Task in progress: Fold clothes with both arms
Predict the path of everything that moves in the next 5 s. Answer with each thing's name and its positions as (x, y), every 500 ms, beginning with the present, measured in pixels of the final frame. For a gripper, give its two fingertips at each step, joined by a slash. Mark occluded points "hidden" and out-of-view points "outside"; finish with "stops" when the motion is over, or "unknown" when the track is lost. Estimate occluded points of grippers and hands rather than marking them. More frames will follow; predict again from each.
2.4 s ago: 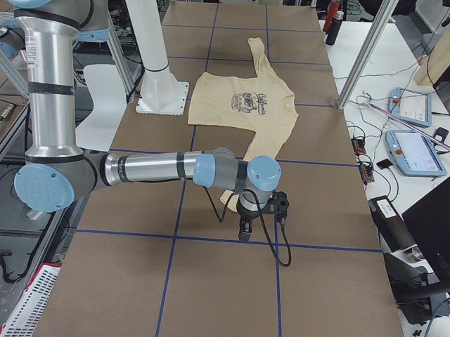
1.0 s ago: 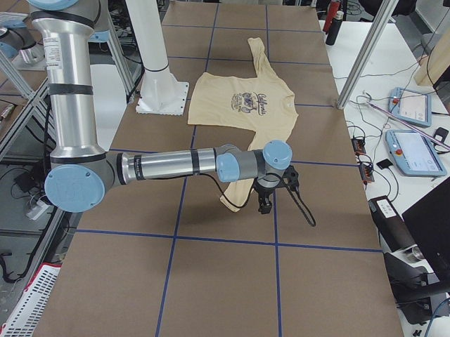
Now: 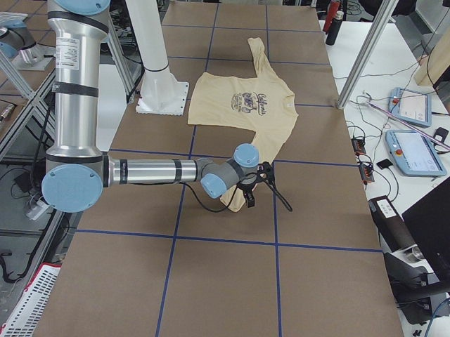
pale yellow long-sleeve shirt: (247, 112) (247, 112) (247, 112) (247, 112) (247, 112) (247, 112) (247, 110) (247, 109) (247, 107) (247, 103) (246, 100)
robot's right gripper: (243, 185)/(249, 204) (239, 191)/(245, 210) (238, 195)/(243, 213) (236, 198)/(240, 215) (235, 204)/(237, 214) (235, 206)/(236, 212) (237, 203)/(237, 203) (247, 173)/(248, 174) (268, 123)/(268, 123) (280, 77)/(280, 78) (279, 56)/(280, 56)

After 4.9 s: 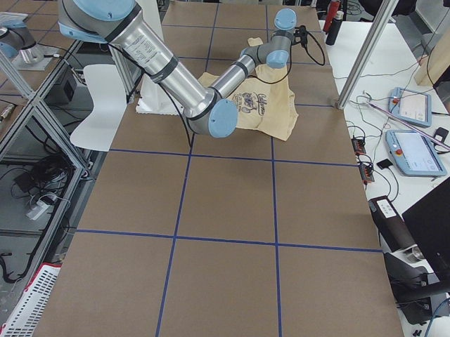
robot's left gripper: outside/(260, 2) outside/(259, 3) outside/(260, 3) outside/(260, 3) (265, 0)/(263, 5) (262, 20)/(262, 24) (256, 32)/(257, 38) (254, 35)/(256, 41) (253, 38)/(254, 43) stops
robot's right gripper: (281, 56)/(281, 57) (278, 64)/(278, 64) (278, 66)/(278, 66) (280, 61)/(280, 68) (277, 64)/(278, 77) (272, 75)/(272, 88) (259, 91)/(260, 103) (252, 100)/(254, 113) stops

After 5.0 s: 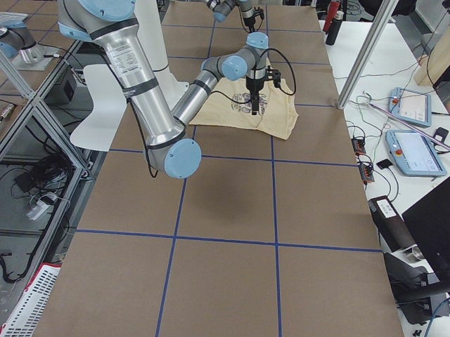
robot's left gripper: (254, 41)/(254, 41) (253, 40)/(253, 40) (260, 46)/(260, 46) (266, 47)/(266, 47) (261, 63)/(261, 63) (265, 79)/(265, 79) (258, 97)/(258, 97) (250, 105)/(251, 106) (249, 102)/(252, 103) (249, 100)/(252, 102) (248, 88)/(251, 90)
robot's right gripper: (252, 102)/(254, 115) (250, 107)/(252, 120) (242, 122)/(244, 135) (238, 130)/(242, 143) (238, 134)/(242, 147) (238, 138)/(242, 151) (240, 139)/(243, 153) (240, 139)/(244, 152) (243, 135)/(247, 149) (245, 128)/(249, 142) (235, 112)/(236, 127)

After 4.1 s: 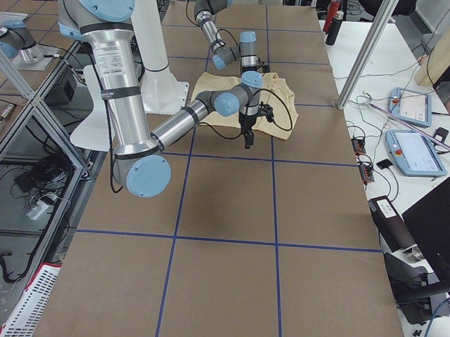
robot's left gripper: (249, 102)/(252, 103) (249, 99)/(252, 101) (248, 86)/(251, 88) (245, 75)/(249, 78) stops
robot's right gripper: (243, 134)/(247, 148) (244, 126)/(248, 140) (233, 110)/(233, 125) (213, 107)/(212, 121) (201, 110)/(200, 123) (195, 112)/(193, 125) (192, 115)/(191, 126) (191, 116)/(189, 126) (190, 118)/(189, 125) (189, 121)/(189, 124) (190, 121)/(190, 121)

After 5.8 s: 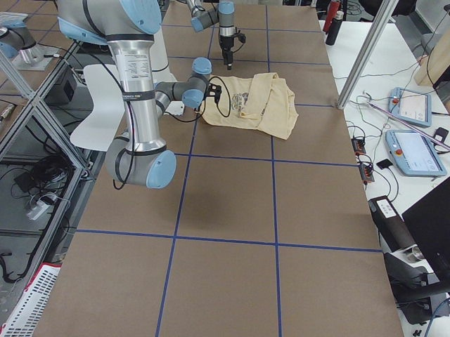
pale yellow long-sleeve shirt: (248, 104) (248, 104) (248, 104) (248, 104) (248, 104) (248, 103) (246, 102) (244, 101) (247, 100) (253, 100) (258, 99)
robot's left gripper: (226, 66)/(229, 71) (214, 69)/(216, 76) (208, 71)/(210, 78) (206, 73)/(207, 79) (205, 76)/(206, 79) (203, 75)/(203, 75) (200, 71)/(200, 71) (195, 70)/(195, 70) (199, 68)/(199, 68) (224, 58)/(224, 58) (243, 52)/(243, 52)
robot's right gripper: (197, 110)/(197, 110) (199, 110)/(199, 111) (199, 110)/(199, 111) (199, 110)/(199, 111) (199, 111)/(199, 111) (200, 110)/(200, 110) (197, 108)/(197, 108) (189, 105)/(189, 106) (194, 104)/(194, 104) (218, 101)/(218, 102) (249, 99)/(249, 99)

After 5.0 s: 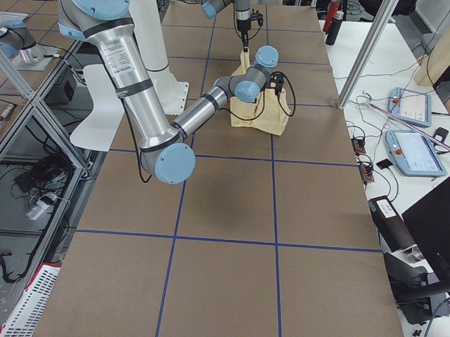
robot's left gripper: (245, 52)/(245, 52) (258, 61)/(258, 61) (263, 67)/(263, 67) (269, 71)/(270, 71) (275, 71)/(275, 71) (275, 72)/(275, 72) stops
robot's right gripper: (250, 99)/(250, 99) (269, 100)/(269, 100) (279, 105)/(279, 105) (281, 111)/(281, 112) (279, 115)/(279, 115) (279, 122)/(279, 122) (283, 122)/(283, 122) (286, 124)/(286, 124) (287, 126)/(287, 127) (285, 125)/(285, 125) (284, 123)/(284, 123)

